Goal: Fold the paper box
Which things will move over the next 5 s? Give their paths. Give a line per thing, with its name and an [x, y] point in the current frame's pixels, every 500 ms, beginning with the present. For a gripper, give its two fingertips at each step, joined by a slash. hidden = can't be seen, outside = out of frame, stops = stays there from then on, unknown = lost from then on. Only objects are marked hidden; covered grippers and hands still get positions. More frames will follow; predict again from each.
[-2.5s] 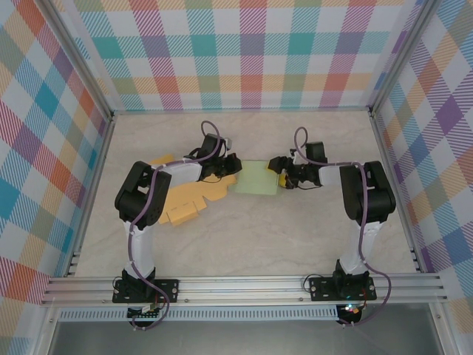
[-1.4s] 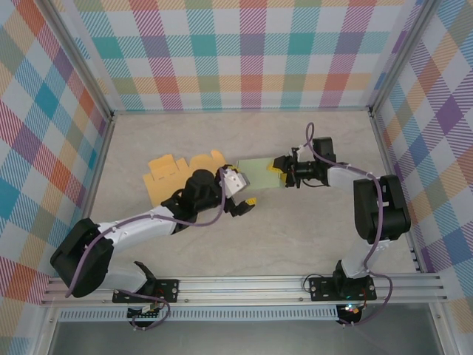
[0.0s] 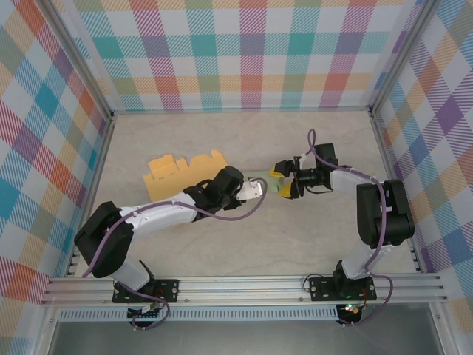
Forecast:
green paper box: [259, 183] [259, 187] [260, 191] stops
robot's left gripper: [239, 181]/[242, 192] [242, 191]/[243, 201] [244, 189]/[246, 201] [245, 178]/[248, 201] [220, 151]/[238, 172] [214, 169]/[229, 174] [225, 177]/[238, 184] [228, 179]/[240, 186] [233, 182]/[239, 186] stops
robot's right gripper: [269, 175]/[275, 189] [278, 175]/[287, 192] [290, 175]/[305, 190] [297, 176]/[315, 186] [295, 175]/[313, 177] [284, 176]/[300, 174] [281, 181]/[295, 178] [279, 183]/[291, 181] [277, 183]/[285, 181] [281, 185]/[286, 185] [277, 185]/[281, 186]

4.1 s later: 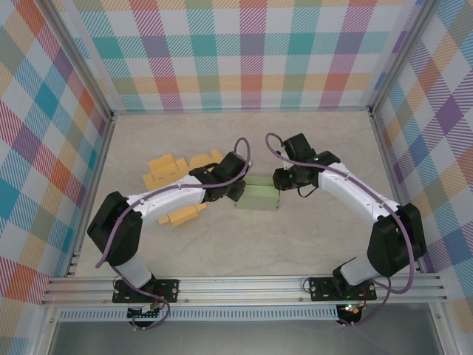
robot's left gripper: [233, 182]/[239, 186] [234, 183]/[239, 186] [235, 184]/[237, 185] [236, 185]/[240, 187] [231, 183]/[245, 189] [224, 180]/[239, 186] [227, 173]/[237, 177] [230, 176]/[233, 178] [232, 183]/[233, 183] [235, 182]/[235, 182] [236, 179]/[237, 179]

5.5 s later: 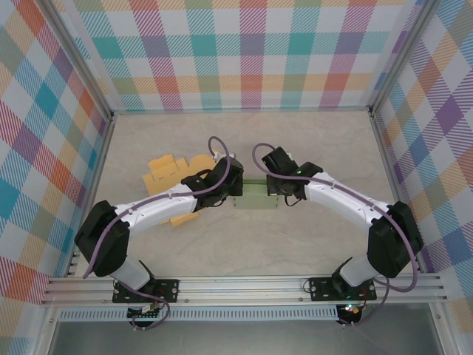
green paper box: [256, 194] [256, 195] [255, 200] [258, 197] [261, 189] [264, 186] [268, 185] stops
robot's left gripper: [235, 181]/[235, 181] [235, 180]/[235, 180] [234, 186]/[234, 186] [238, 184]/[238, 184] [244, 175]/[244, 175] [246, 178]/[246, 178] [250, 177]/[250, 177] [250, 177]/[250, 177] [250, 177]/[250, 177] [248, 177]/[252, 178] [236, 181]/[258, 189]
robot's right gripper: [278, 184]/[278, 184] [277, 185]/[278, 185] [277, 190]/[277, 190] [280, 187]/[280, 187] [284, 179]/[285, 179] [281, 181]/[289, 181] [269, 183]/[295, 180] [269, 169]/[297, 170] [281, 178]/[304, 184] [282, 178]/[298, 183] [283, 175]/[295, 179]

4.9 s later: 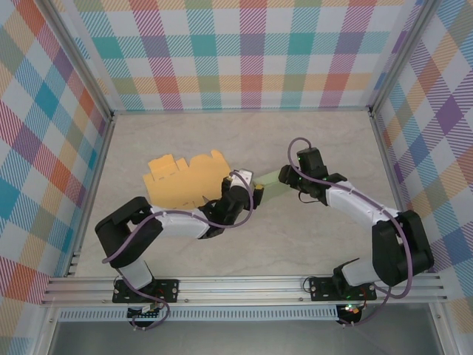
green paper box: [271, 186] [270, 188] [270, 188] [270, 188] [270, 188] [270, 188] [271, 187] [272, 187] [272, 185] [272, 177] [277, 166]
robot's left gripper: [237, 179]/[258, 186] [236, 188]/[259, 200] [235, 177]/[260, 182] [235, 178]/[255, 174] [242, 187]/[255, 186] [246, 188]/[254, 187] [241, 186]/[259, 187] [258, 164]/[281, 178] [262, 179]/[275, 195] [263, 172]/[269, 183] [275, 158]/[277, 169]
robot's right gripper: [284, 175]/[296, 180] [283, 175]/[295, 179] [283, 175]/[295, 179] [282, 175]/[294, 179] [282, 175]/[294, 179] [282, 175]/[294, 179] [285, 175]/[297, 179] [284, 174]/[308, 182] [309, 170]/[336, 180] [319, 172]/[345, 184] [327, 171]/[352, 184]

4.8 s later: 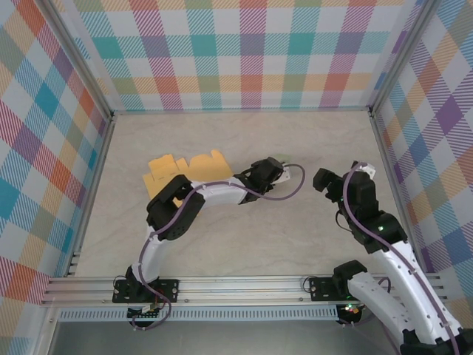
green paper box: [272, 170] [282, 160] [282, 160] [282, 160] [282, 160] [282, 160] [282, 160] [282, 160] [282, 158] [282, 156] [283, 154]
flat orange paper box blank: [188, 186] [188, 186] [188, 186] [188, 186] [188, 186] [188, 186] [188, 186] [189, 186] [194, 184] [192, 175] [190, 167]
robot's left gripper: [264, 165]/[267, 176] [282, 151]/[285, 172] [271, 154]/[279, 178] [202, 152]/[230, 163] [138, 198]/[162, 183] [155, 228]/[166, 210] [158, 225]/[167, 209] [160, 217]/[164, 211] [160, 203]/[160, 203] [158, 187]/[158, 187] [163, 176]/[164, 176]
robot's right gripper: [323, 173]/[349, 185] [329, 173]/[354, 185] [327, 172]/[353, 185] [295, 163]/[320, 170] [256, 160]/[279, 165] [251, 161]/[273, 165] [245, 160]/[258, 163] [246, 172]/[261, 173] [259, 182]/[270, 183] [260, 174]/[268, 174] [255, 165]/[267, 165]

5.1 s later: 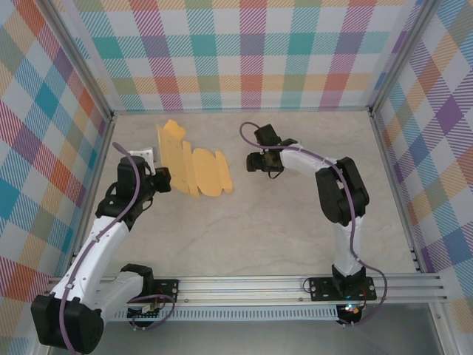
flat orange paper box blank: [190, 164] [204, 168] [217, 171] [227, 176] [224, 184] [221, 190] [220, 194] [220, 193] [223, 202] [225, 209] [226, 214]
robot's left gripper: [165, 171]/[165, 171] [180, 154]/[180, 154] [195, 165]/[195, 165] [197, 165]/[197, 165] [195, 157]/[205, 174] [201, 156]/[204, 162] [196, 165]/[200, 172] [195, 163]/[197, 166] [200, 170]/[202, 174] [207, 179]/[209, 183] [201, 174]/[208, 180]
robot's right gripper: [252, 166]/[269, 166] [252, 156]/[276, 152] [261, 159]/[283, 148] [267, 161]/[267, 161] [260, 174]/[261, 173] [257, 178]/[257, 178] [255, 178]/[256, 177] [256, 177]/[256, 177] [257, 176]/[260, 174] [270, 168]/[279, 168] [259, 182]/[270, 182]

